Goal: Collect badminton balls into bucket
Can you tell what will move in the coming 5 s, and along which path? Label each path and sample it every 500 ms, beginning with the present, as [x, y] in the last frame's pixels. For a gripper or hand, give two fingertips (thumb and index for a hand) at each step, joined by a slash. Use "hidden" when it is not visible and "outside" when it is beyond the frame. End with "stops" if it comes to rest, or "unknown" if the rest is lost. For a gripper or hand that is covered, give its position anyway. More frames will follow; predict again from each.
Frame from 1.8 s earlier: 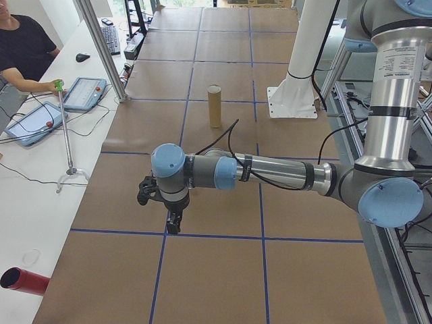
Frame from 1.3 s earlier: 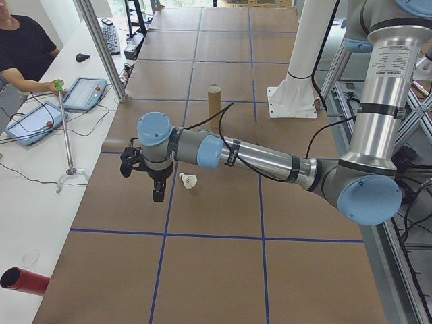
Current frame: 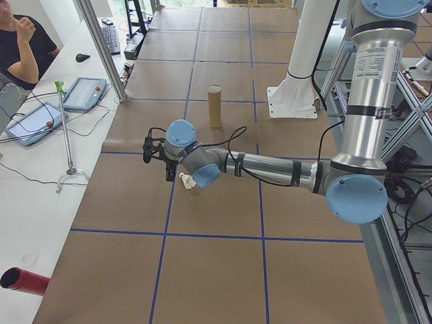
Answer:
white shuttlecock: [188, 180] [188, 180] [188, 180] [188, 180] [188, 180] [189, 178] [191, 176] [191, 159] [192, 128] [192, 97] [200, 81]
black robot gripper: [169, 181]/[171, 176] [176, 183]/[178, 177] [183, 185]/[185, 179] [189, 187]/[191, 180] [190, 184]/[192, 179] [190, 182]/[192, 177] [191, 179]/[192, 175] [192, 161]/[193, 157] [193, 129]/[193, 126] [195, 98]/[194, 94] [201, 81]/[201, 78]
person's hand: [15, 18]/[23, 19] [14, 19]/[19, 18] [14, 20]/[15, 17] [13, 22]/[12, 17] [13, 22]/[12, 17] [13, 22]/[12, 17] [13, 22]/[12, 16] [13, 22]/[12, 16] [13, 22]/[13, 16] [13, 22]/[13, 16] [19, 21]/[19, 18]

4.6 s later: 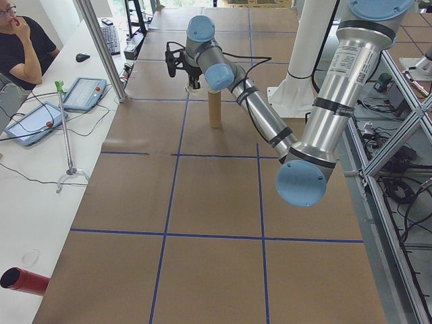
white shuttlecock: [192, 88] [203, 78] [213, 68] [216, 64] [213, 67] [209, 71] [208, 74] [210, 75] [213, 77] [214, 86] [214, 88]
black robot gripper: [195, 89]/[194, 86] [203, 78]/[203, 76] [212, 68]/[213, 65] [215, 64]/[216, 62] [213, 67]/[213, 65] [211, 71]/[210, 69] [211, 74]/[209, 72] [213, 76]/[211, 74] [216, 79]/[214, 76] [216, 81]/[220, 78] [208, 78]/[218, 73]
person's hand: [13, 22]/[13, 16] [20, 21]/[21, 19] [27, 21]/[30, 21] [34, 22]/[37, 23] [40, 25]/[43, 25] [46, 27]/[50, 28] [50, 31]/[54, 32] [51, 38]/[56, 40] [53, 44]/[57, 48] [53, 73]/[56, 79] [55, 83]/[57, 90]

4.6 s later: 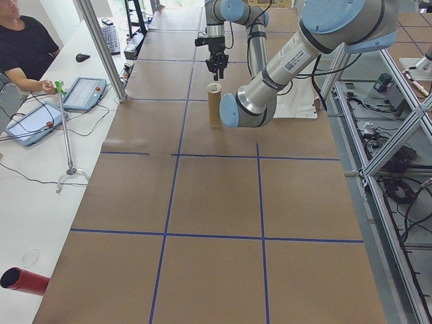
black robot gripper: [216, 81]/[221, 78] [205, 76]/[216, 72] [192, 95]/[203, 89] [175, 129]/[184, 122] [159, 163]/[166, 156] [160, 200]/[164, 193] [172, 229]/[175, 222] [174, 240]/[177, 234] [174, 247]/[177, 241] [173, 246]/[175, 240] [172, 244]/[174, 238]
person's hand: [53, 82]/[55, 88] [57, 84]/[58, 91] [58, 84]/[60, 92] [59, 84]/[60, 91] [59, 84]/[60, 91] [59, 83]/[61, 90] stops

